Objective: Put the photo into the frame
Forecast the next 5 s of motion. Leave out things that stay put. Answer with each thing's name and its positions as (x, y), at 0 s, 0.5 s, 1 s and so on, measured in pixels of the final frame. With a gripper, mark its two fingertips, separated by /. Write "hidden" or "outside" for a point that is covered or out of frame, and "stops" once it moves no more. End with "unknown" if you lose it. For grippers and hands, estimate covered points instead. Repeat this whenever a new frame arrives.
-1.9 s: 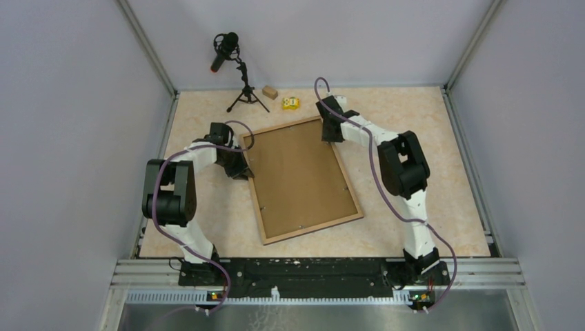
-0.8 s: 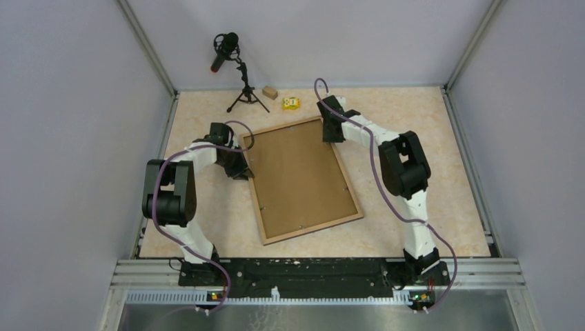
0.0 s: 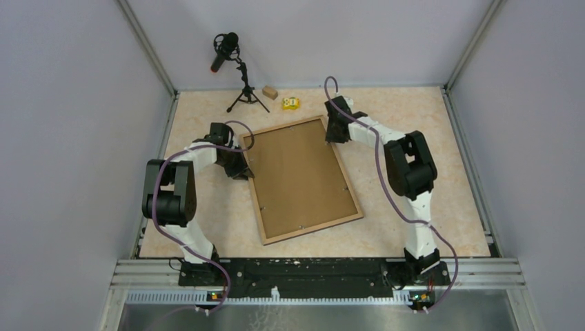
picture frame: (297, 176) (297, 176) (299, 185) (288, 179) (284, 177) (284, 177) (285, 176) (287, 173) stops
robot's left gripper: (250, 178)/(252, 177) (249, 178)/(253, 176) (254, 172)/(264, 164) (259, 141)/(274, 134) (233, 175)/(253, 167) (228, 214)/(245, 200) (231, 209)/(245, 198) (231, 204)/(245, 193) (230, 201)/(244, 191) (230, 200)/(244, 189) (228, 192)/(247, 180)
robot's right gripper: (329, 141)/(333, 142) (326, 144)/(333, 145) (333, 169)/(346, 171) (316, 186)/(333, 189) (318, 151)/(342, 151) (318, 134)/(340, 134) (325, 144)/(341, 143) (327, 142)/(342, 141) (332, 140)/(339, 140) (329, 140)/(340, 139) (332, 140)/(355, 139)

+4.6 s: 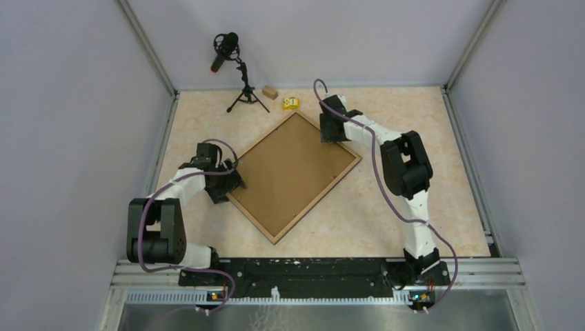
robot's left gripper: (229, 199)/(245, 187) (230, 185)/(250, 174) (258, 180)/(276, 175) (262, 180)/(281, 178) (272, 183)/(291, 184) (277, 183)/(295, 184) (291, 195)/(305, 200) (299, 197)/(317, 207) (298, 201)/(317, 212) (310, 205)/(329, 223) (301, 199)/(311, 213)
robot's right gripper: (327, 140)/(341, 139) (333, 138)/(358, 138) (333, 141)/(358, 146) (333, 140)/(356, 147) (334, 151)/(357, 161) (336, 169)/(353, 180) (338, 170)/(346, 178) (341, 174)/(344, 177) (343, 178)/(343, 179) (341, 184)/(342, 185) (342, 184)/(343, 185)

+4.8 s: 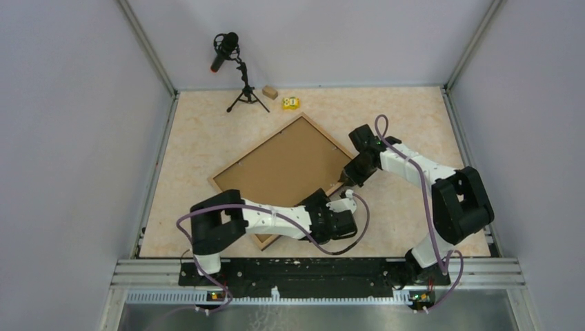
picture frame: (283, 175) (283, 175) (284, 172) (287, 170) (297, 164) (308, 158) (322, 153) (354, 150) (394, 146) (400, 151) (400, 154)
robot's left gripper: (302, 203)/(317, 221) (300, 200)/(306, 209) (299, 202)/(301, 205) (302, 198)/(304, 202) (324, 183)/(327, 187) (344, 155)/(349, 160) (303, 122)/(308, 123) (314, 133)/(317, 131) (357, 135)/(359, 133) (342, 149)/(359, 139) (290, 116)/(313, 121)
robot's right gripper: (342, 183)/(342, 184) (342, 185)/(342, 185) (340, 181)/(341, 182) (346, 150)/(367, 165) (388, 126)/(416, 136) (414, 129)/(442, 141) (417, 129)/(445, 142) (414, 131)/(442, 143) (410, 133)/(438, 145) (407, 135)/(436, 145) (411, 137)/(441, 144)

